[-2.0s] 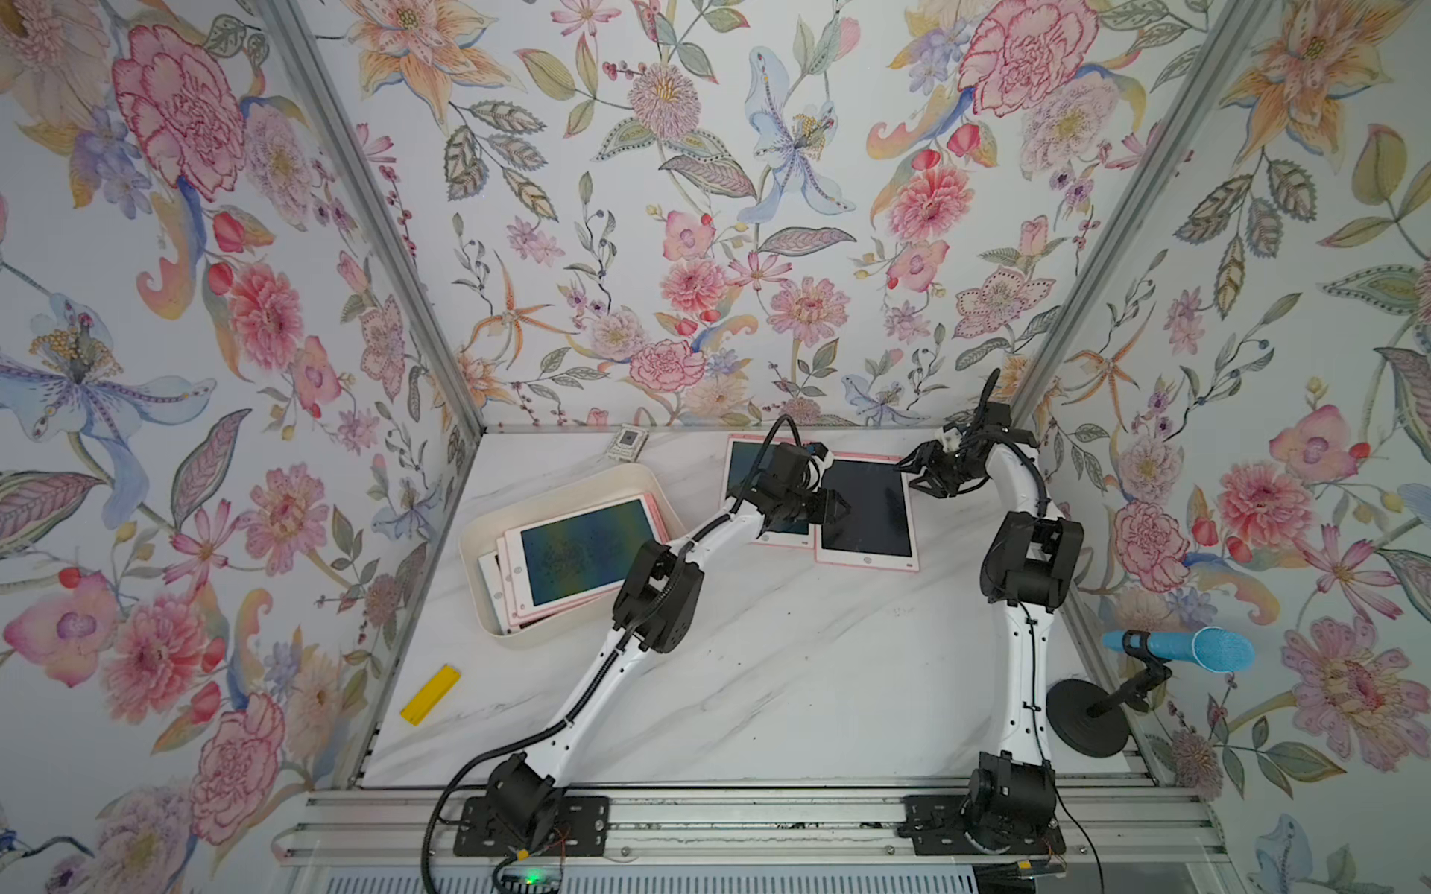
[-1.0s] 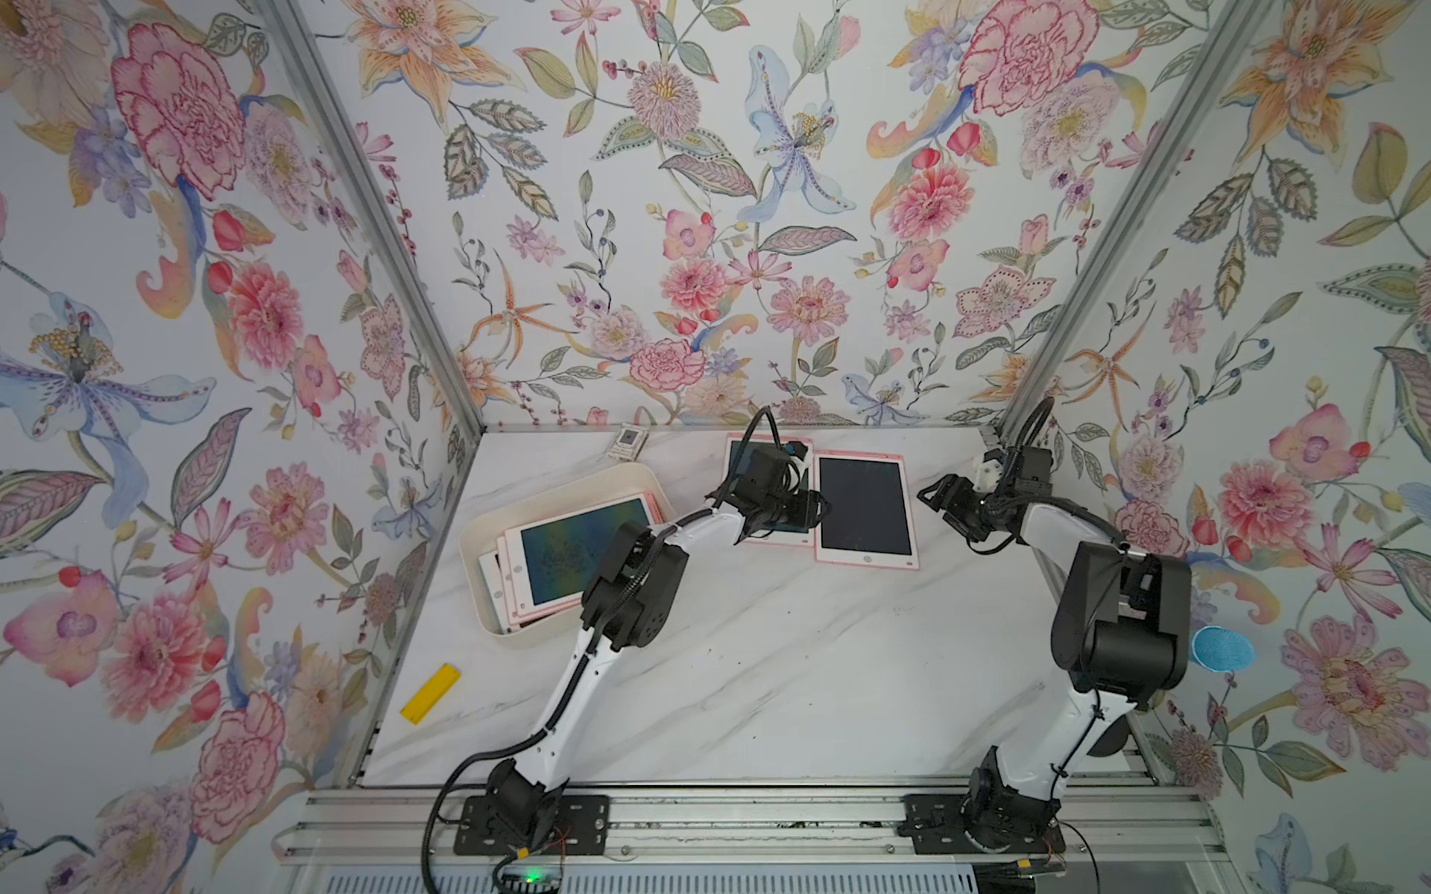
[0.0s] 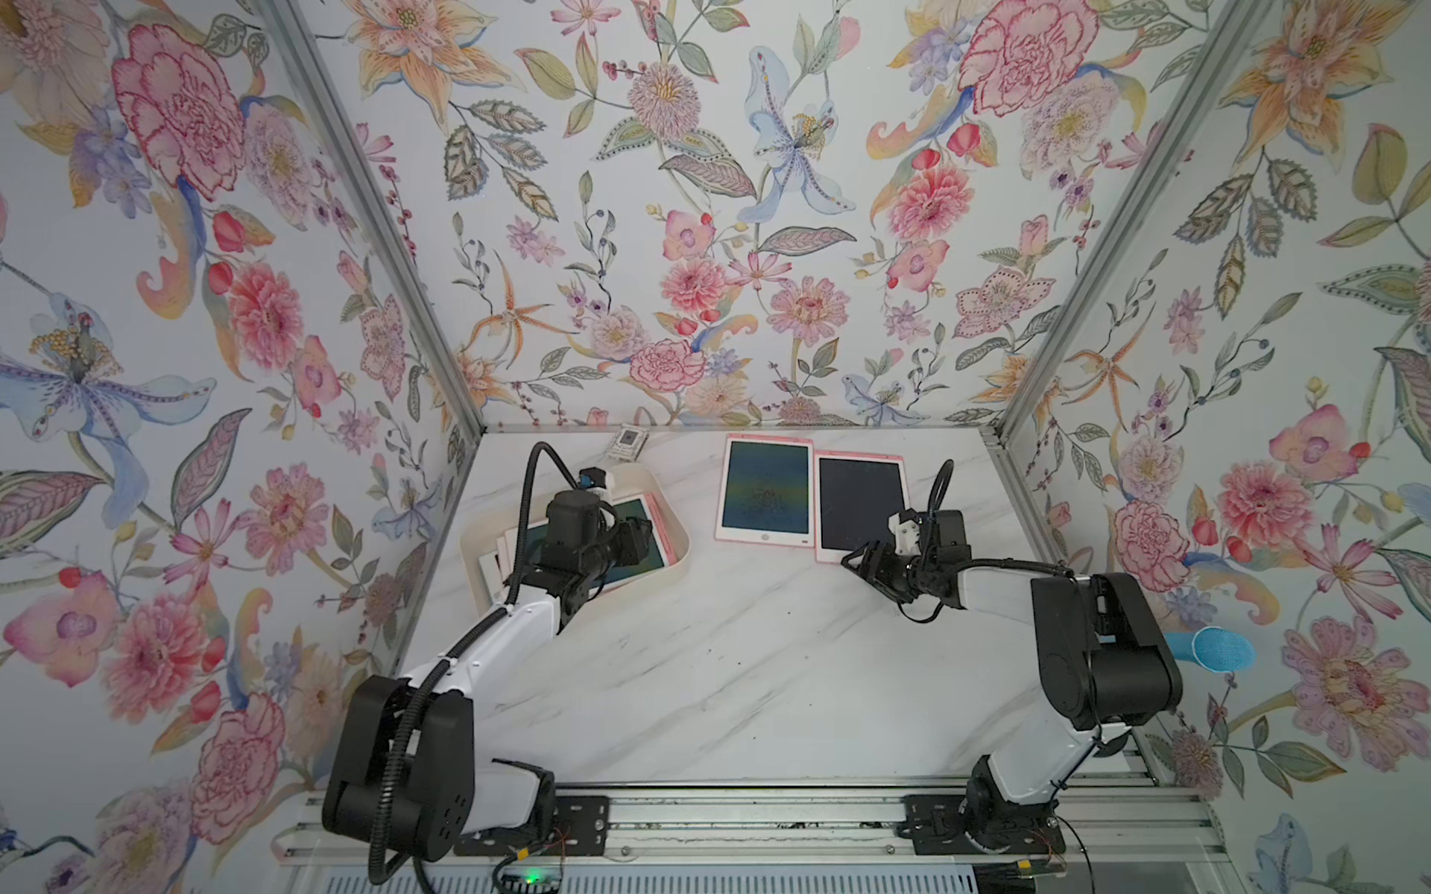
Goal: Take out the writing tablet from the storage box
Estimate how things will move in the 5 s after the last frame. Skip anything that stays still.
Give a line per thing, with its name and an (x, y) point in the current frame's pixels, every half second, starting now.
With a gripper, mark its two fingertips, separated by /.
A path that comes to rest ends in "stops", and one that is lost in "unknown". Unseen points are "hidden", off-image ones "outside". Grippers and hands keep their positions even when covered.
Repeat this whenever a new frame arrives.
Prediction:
pink writing tablet with greenish screen: (584, 552) (584, 552) (585, 552) (586, 552) (586, 552) (586, 552) (586, 552) (589, 552) (603, 548) (609, 544) (613, 537)
robot's left gripper: (625, 528)/(651, 525) (594, 542)/(619, 536) (577, 548)/(601, 540) (509, 564)/(535, 550) (500, 577)/(524, 562) (503, 576)/(526, 561) (509, 570)/(531, 557) (516, 567)/(536, 553) (527, 562)/(546, 548) (537, 554)/(552, 541) (540, 543)/(553, 531)
robot's right gripper: (844, 563)/(866, 579) (844, 537)/(864, 553) (824, 550)/(846, 564) (742, 497)/(765, 500) (667, 506)/(690, 505) (663, 516)/(684, 515) (657, 512)/(678, 511) (650, 530)/(672, 529) (655, 528)/(677, 527) (663, 524)/(683, 523) (668, 521)/(687, 521)

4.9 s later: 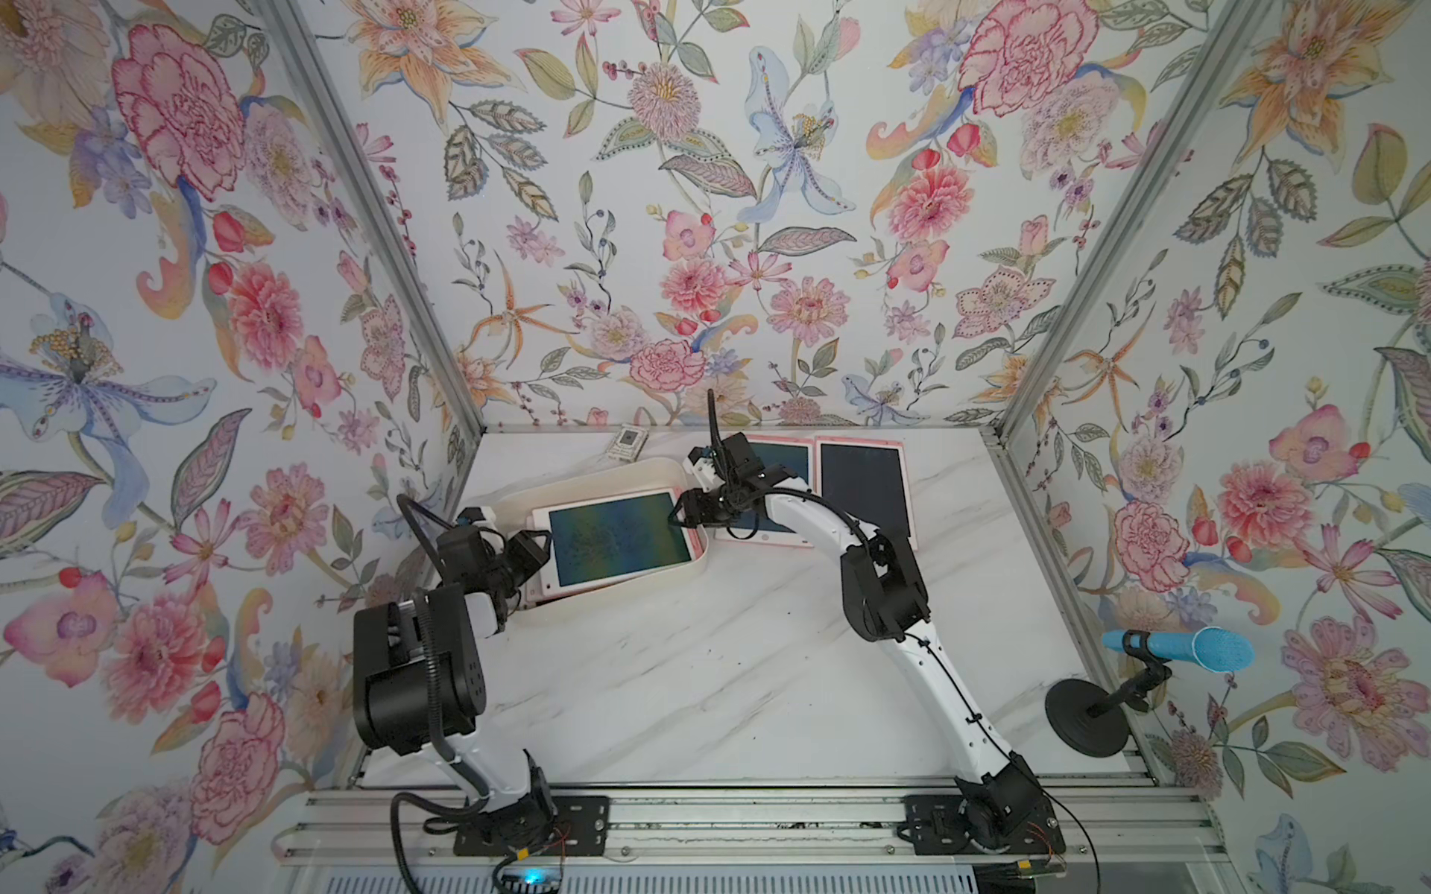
pink writing tablet with greenish screen: (613, 539) (616, 532) (614, 530) (611, 528) (616, 530) (589, 533) (560, 531) (544, 521) (551, 504) (613, 492) (675, 472)
cream storage box: (595, 543) (598, 540) (598, 539) (597, 537) (598, 539) (574, 548) (551, 552) stops
stack of writing tablets: (601, 548) (605, 544) (605, 543) (604, 542) (605, 544) (580, 552) (558, 558) stops
robot's left gripper: (539, 546)/(553, 533) (544, 536)/(555, 525) (545, 532)/(555, 521) (566, 544)/(573, 533) (572, 540)/(572, 539) (547, 540)/(548, 539) (514, 544)/(515, 543) (506, 535)/(506, 533) (499, 522)/(500, 520) (576, 508)/(576, 507) (639, 486)/(640, 485)
robot's right gripper: (667, 522)/(686, 521) (671, 518)/(689, 519) (671, 513)/(688, 515) (664, 512)/(680, 514) (666, 518)/(688, 518) (658, 525)/(681, 524) (623, 521)/(644, 517) (650, 500)/(673, 493) (685, 501)/(708, 496) (729, 528)/(746, 529) (721, 569)/(733, 571)

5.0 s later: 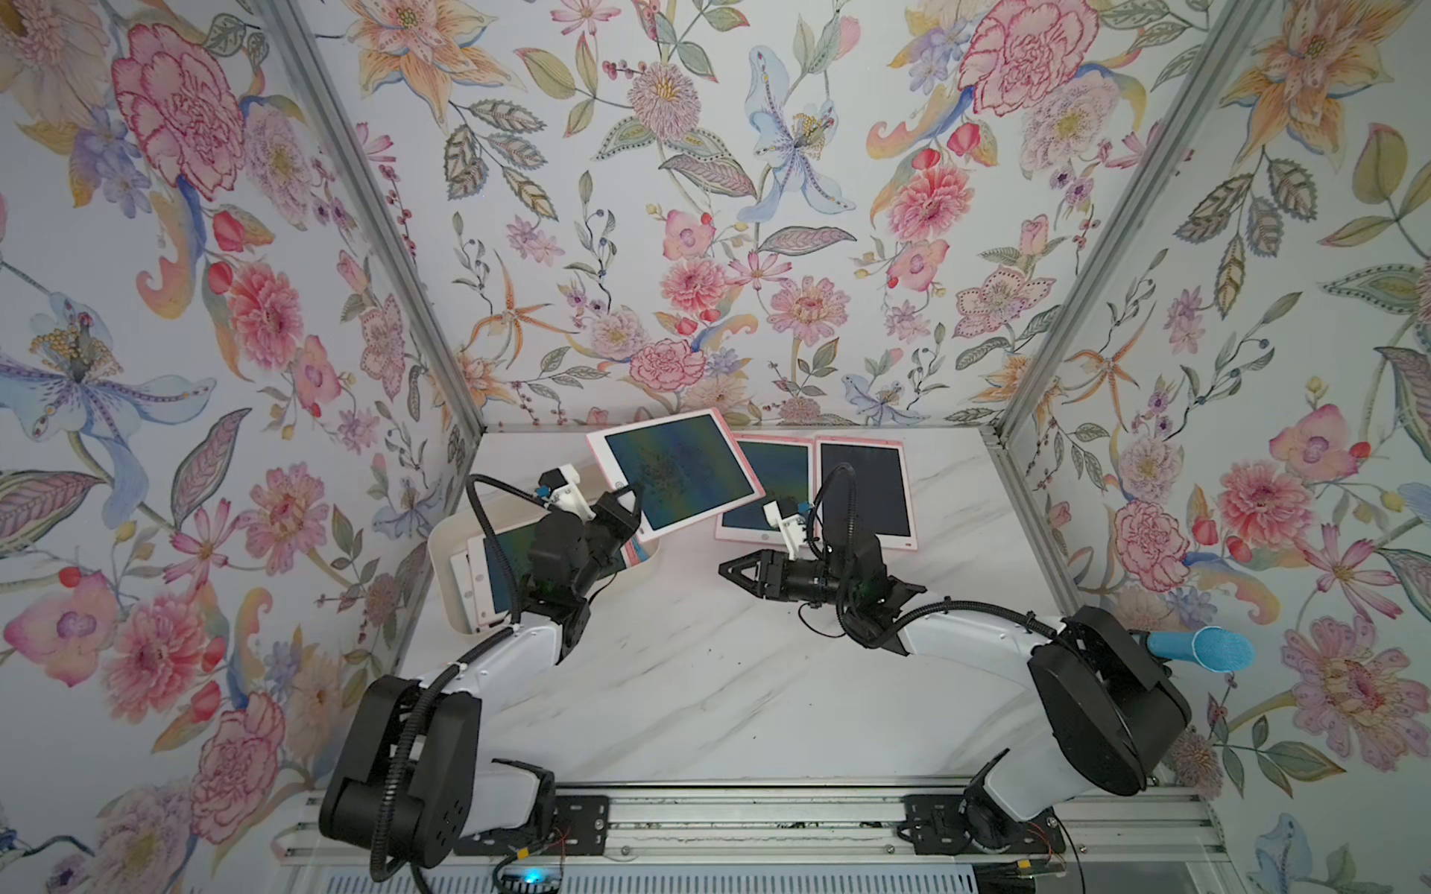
pink writing tablet with greenish screen: (675, 472) (685, 466) (689, 465) (689, 467) (690, 469) (693, 472) (701, 469) (716, 458) (736, 456) (725, 465) (715, 473)
robot's left gripper: (639, 486)/(640, 485) (652, 483)/(653, 482) (653, 482)/(653, 481) (654, 487)/(655, 486) (657, 490)/(657, 489) (669, 504)/(669, 502) (677, 524)/(679, 517) (663, 526)/(669, 517) (646, 483)/(658, 474) (663, 489)/(675, 481) (647, 490)/(658, 483)
robot's right gripper: (721, 569)/(733, 571) (719, 546)/(726, 556) (727, 517)/(730, 529) (725, 502)/(726, 513) (717, 488)/(718, 498) (715, 482)/(716, 487) (724, 471)/(725, 473) (738, 448)/(738, 450) (754, 453)/(755, 454) (758, 464)/(759, 466) (741, 466)/(742, 467)

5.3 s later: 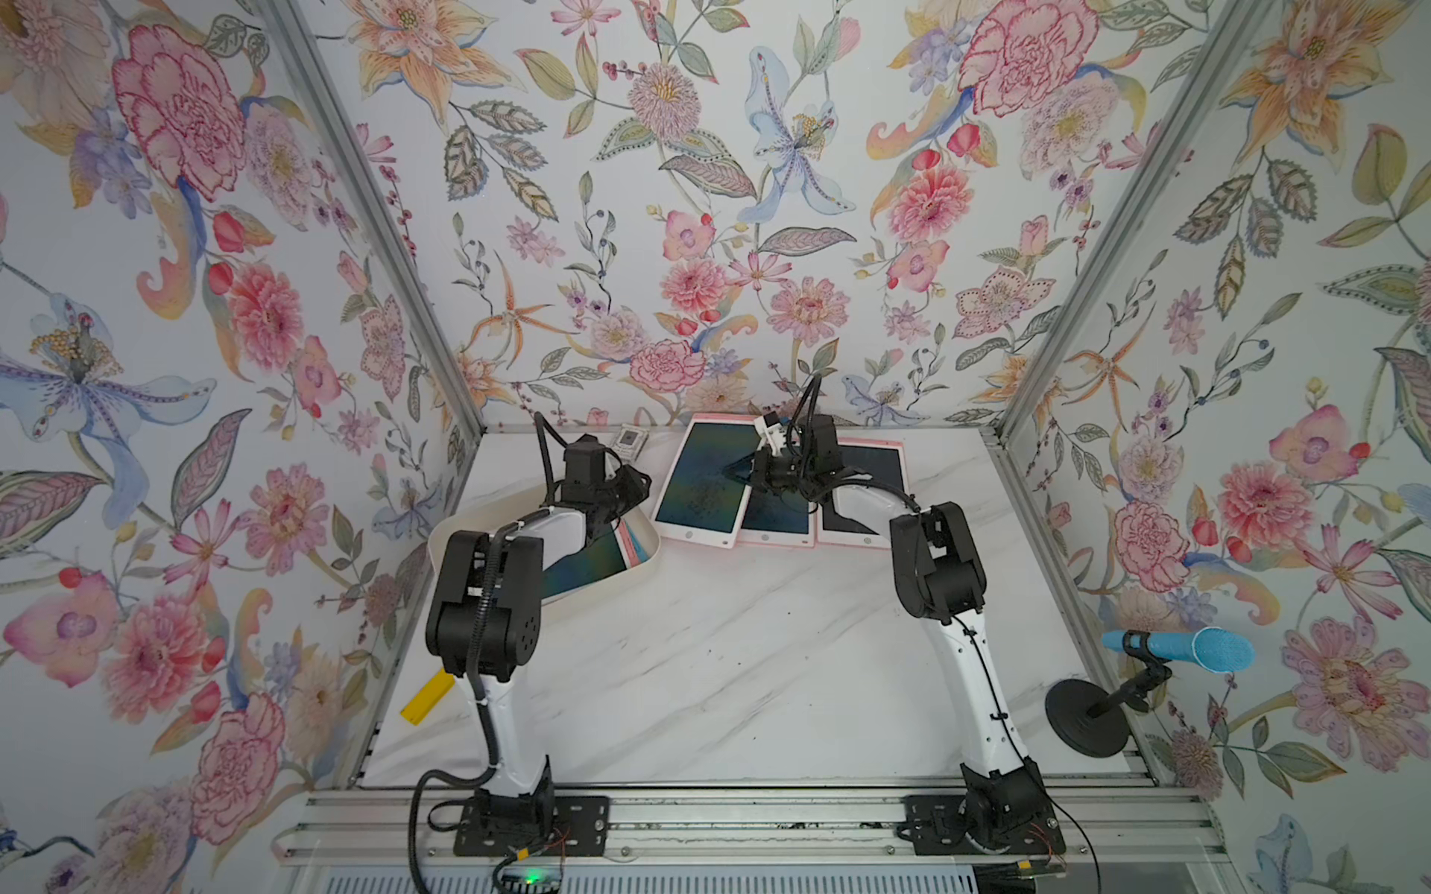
pink writing tablet with greenish screen: (709, 478) (692, 475) (677, 480) (676, 486) (678, 489) (684, 488) stops
cream storage box: (543, 554) (529, 560) (516, 565) stops
stack of writing tablets: (548, 561) (536, 567) (522, 572) stops
robot's left gripper: (636, 487)/(647, 480) (620, 487)/(631, 479) (590, 504)/(601, 494) (581, 501)/(595, 492) (606, 465)/(620, 457) (643, 460)/(657, 455) (651, 474)/(666, 470) (651, 476)/(666, 472) (664, 484)/(684, 482) (700, 496)/(724, 501) (709, 505)/(732, 512)
robot's right gripper: (723, 471)/(724, 472) (705, 467)/(706, 468) (690, 471)/(692, 472) (692, 481)/(698, 485) (693, 484)/(704, 492) (692, 483)/(708, 493) (699, 481)/(719, 491) stops

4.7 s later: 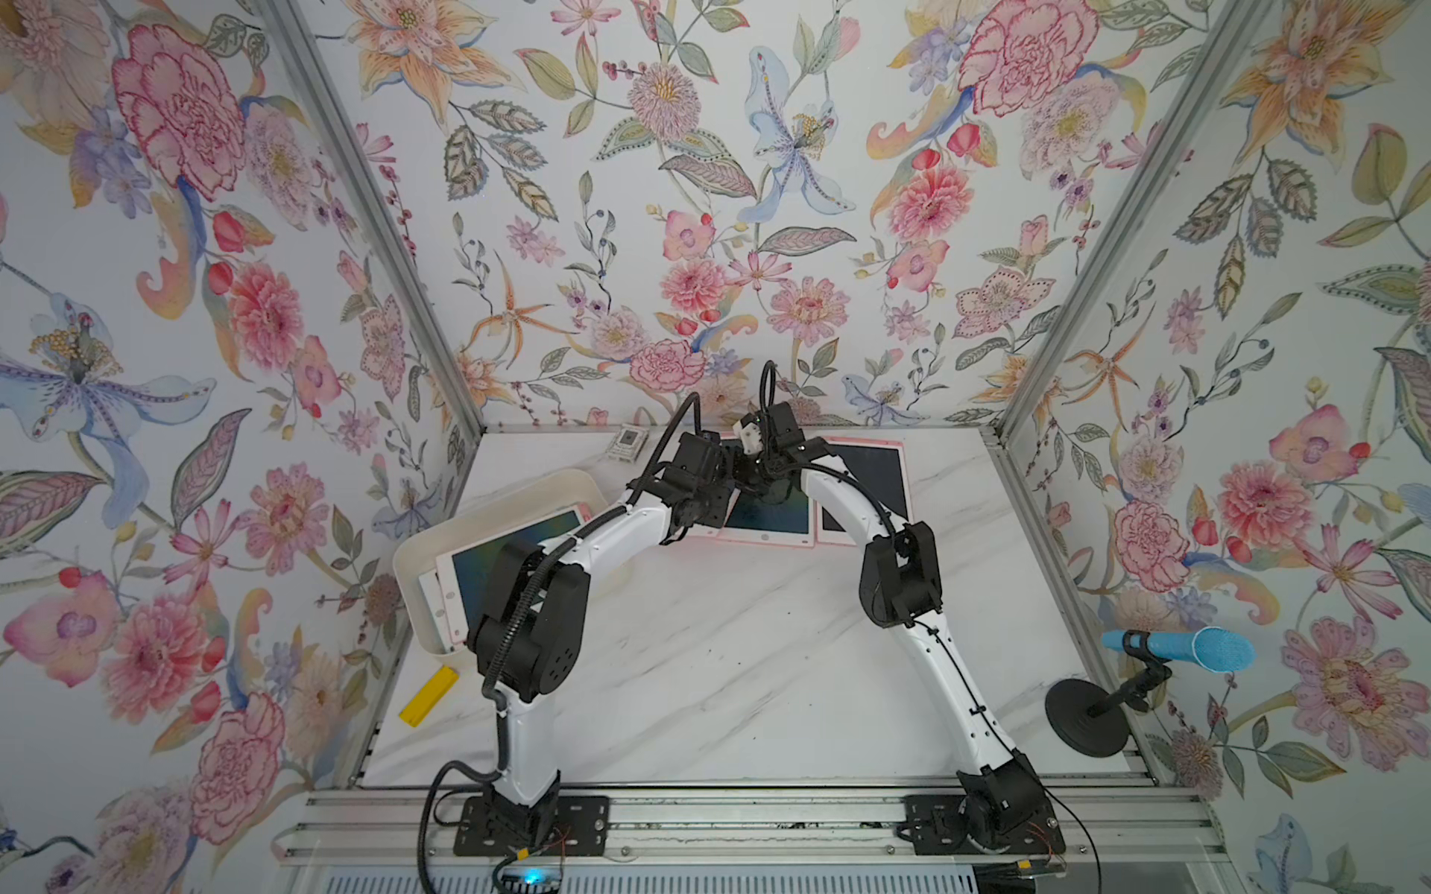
robot's left gripper: (698, 498)/(722, 504) (712, 502)/(735, 510) (707, 501)/(725, 509) (706, 501)/(723, 508) (705, 501)/(712, 504) (698, 491)/(709, 494) (700, 484)/(716, 488) (729, 484)/(747, 492) (771, 481)/(788, 491) (765, 492)/(782, 500) (753, 481)/(770, 488)
robot's right gripper: (701, 474)/(725, 484) (700, 471)/(723, 483) (698, 471)/(720, 483) (695, 468)/(715, 481) (694, 478)/(715, 494) (697, 469)/(722, 487) (700, 464)/(732, 477) (737, 467)/(771, 479) (783, 462)/(817, 478) (776, 470)/(811, 482) (759, 457)/(796, 464)

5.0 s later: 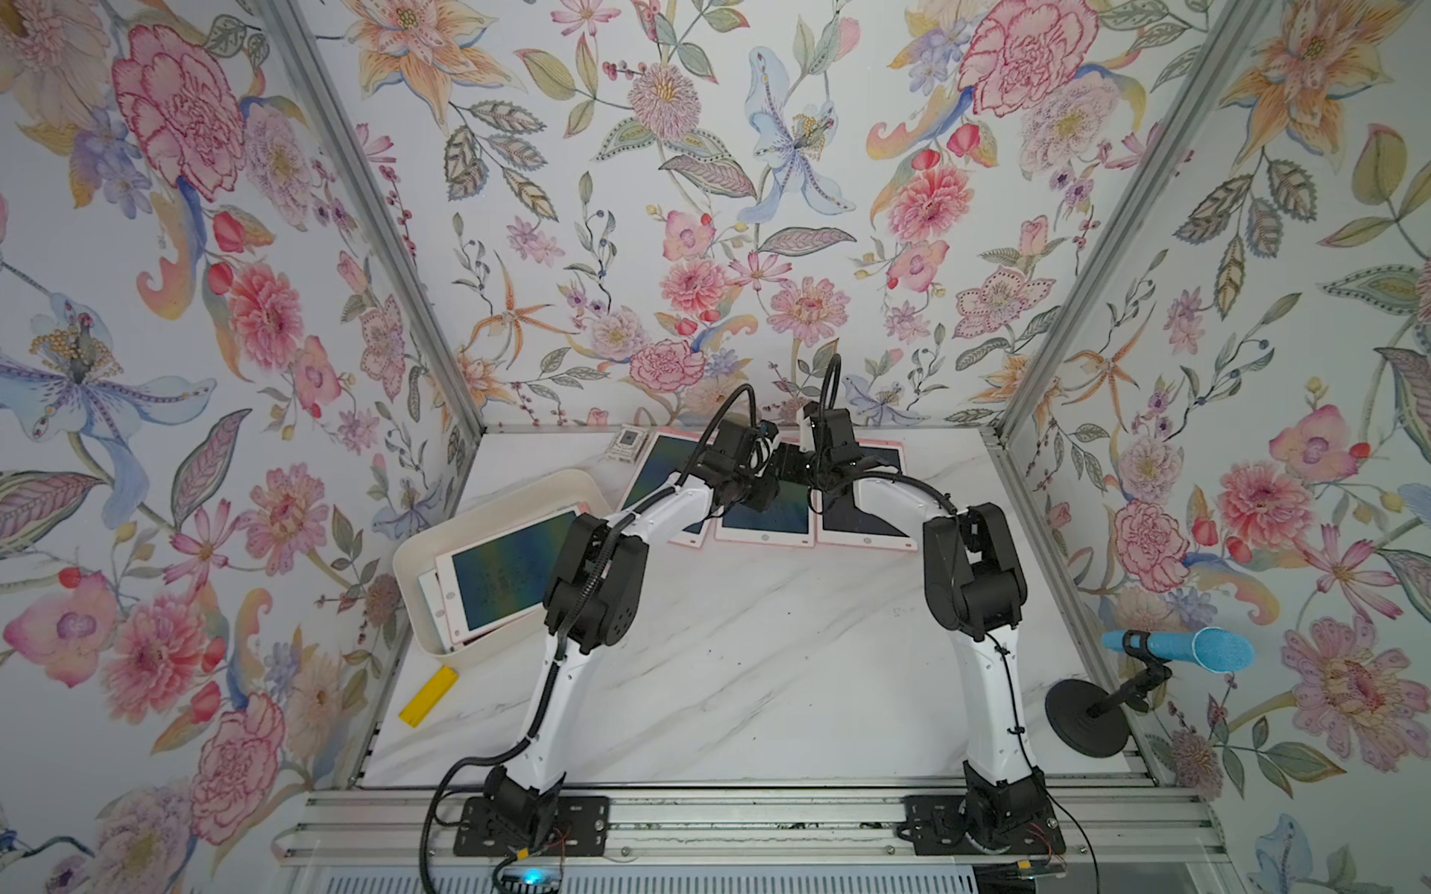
robot's left gripper: (753, 481)/(770, 488) (688, 470)/(707, 472) (656, 470)/(677, 472) (679, 464)/(700, 468) (706, 455)/(727, 460) (711, 459)/(732, 464) (713, 457)/(734, 462) (703, 458)/(725, 463) (690, 456)/(713, 459) (680, 464)/(704, 467) (617, 449)/(647, 449)
robot's right gripper: (759, 457)/(796, 464) (734, 427)/(769, 431) (750, 441)/(785, 446) (800, 440)/(835, 447) (799, 457)/(833, 464) (802, 460)/(836, 465) (802, 464)/(836, 469) (798, 463)/(830, 467) (788, 469)/(819, 470) (783, 467)/(815, 468) (766, 491)/(800, 494)

